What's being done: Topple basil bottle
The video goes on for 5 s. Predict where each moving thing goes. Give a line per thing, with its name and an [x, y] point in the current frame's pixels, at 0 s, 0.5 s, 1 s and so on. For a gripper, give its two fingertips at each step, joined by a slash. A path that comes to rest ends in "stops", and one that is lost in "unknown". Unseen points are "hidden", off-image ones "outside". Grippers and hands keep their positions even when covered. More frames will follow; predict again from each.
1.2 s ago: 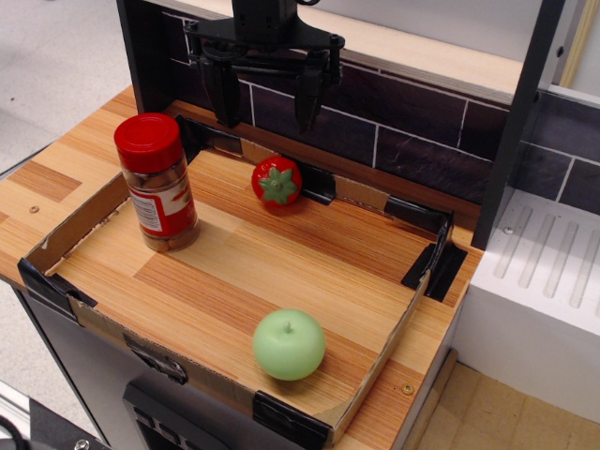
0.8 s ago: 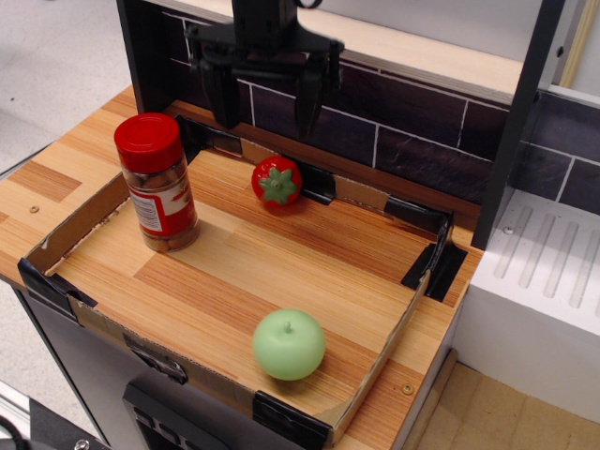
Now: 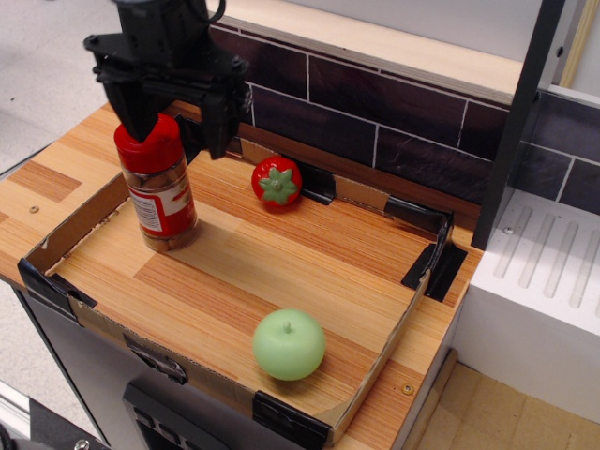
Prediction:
red-capped spice bottle: [159, 185] [159, 185] [159, 185] [157, 183] [151, 195] [147, 210] [154, 221] [160, 231] [172, 235] [174, 232] [176, 229]
black robot gripper: [140, 142]/[216, 157] [89, 123]/[165, 137] [101, 133]/[174, 142] [108, 150]/[180, 156] [105, 166]/[178, 172] [103, 181]/[176, 185] [110, 188]/[185, 189] [117, 196]/[194, 193] [130, 202]/[207, 198] [137, 190]/[214, 183] [144, 177]/[220, 169]

